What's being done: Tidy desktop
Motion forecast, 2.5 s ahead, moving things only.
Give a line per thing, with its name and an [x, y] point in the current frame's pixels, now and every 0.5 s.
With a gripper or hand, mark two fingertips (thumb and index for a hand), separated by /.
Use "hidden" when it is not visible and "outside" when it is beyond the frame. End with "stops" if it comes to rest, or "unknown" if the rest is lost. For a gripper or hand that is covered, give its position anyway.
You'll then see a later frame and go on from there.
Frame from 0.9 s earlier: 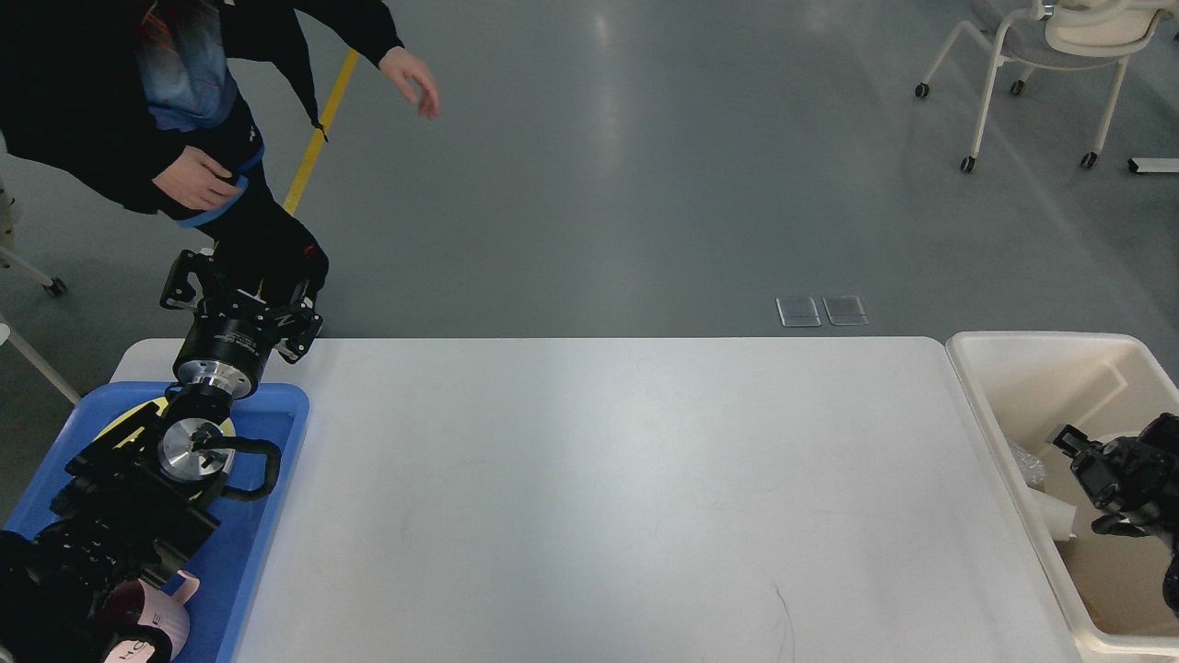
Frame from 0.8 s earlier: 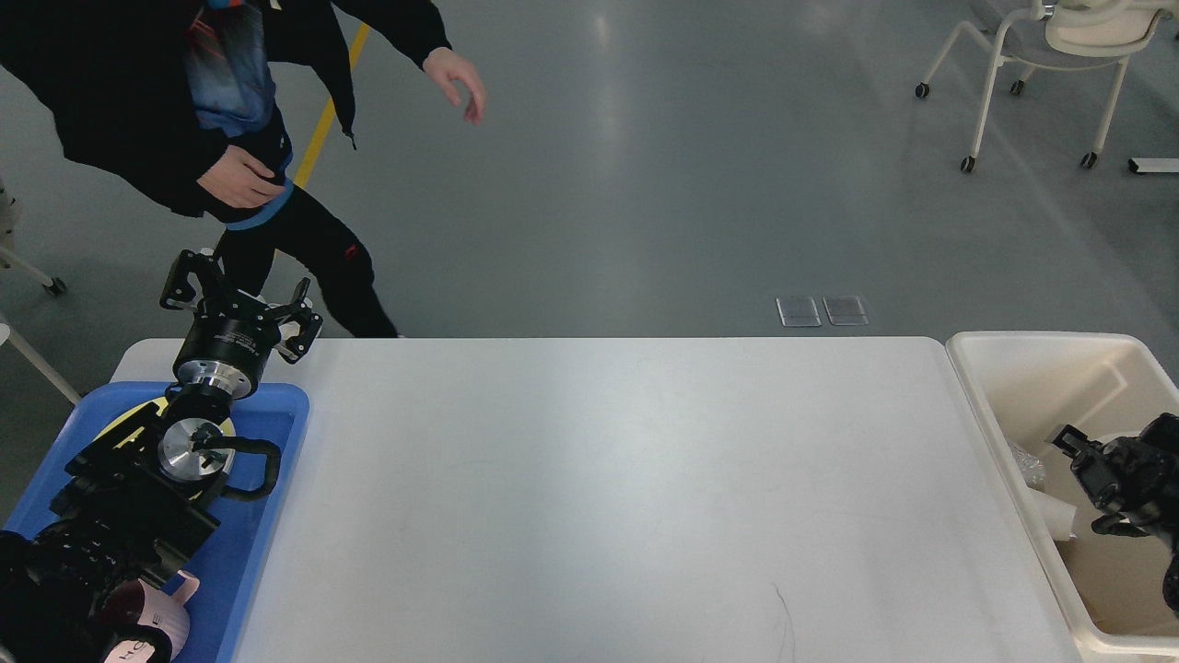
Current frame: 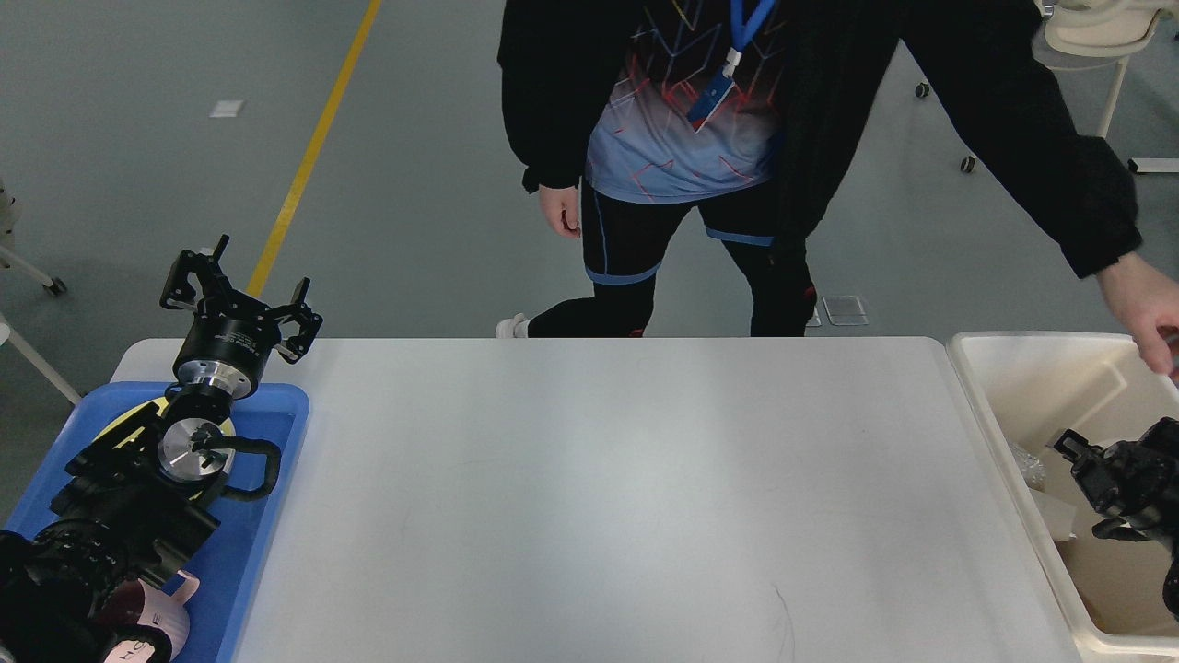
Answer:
hand on the left: [575, 227]/[573, 236] [694, 164]/[689, 177] [631, 144]/[632, 158] [525, 127]/[536, 142] outside outside
hand on the right: [1164, 368]/[1177, 378] [1134, 354]/[1139, 368] [881, 244]/[883, 258] [541, 129]/[546, 142] [133, 161]/[94, 219] outside
robot's right gripper: [1087, 451]/[1164, 499] [1083, 448]/[1160, 496] [1038, 330]/[1083, 391] [1042, 206]/[1026, 283] [1038, 84]/[967, 152] [942, 242]/[885, 292]

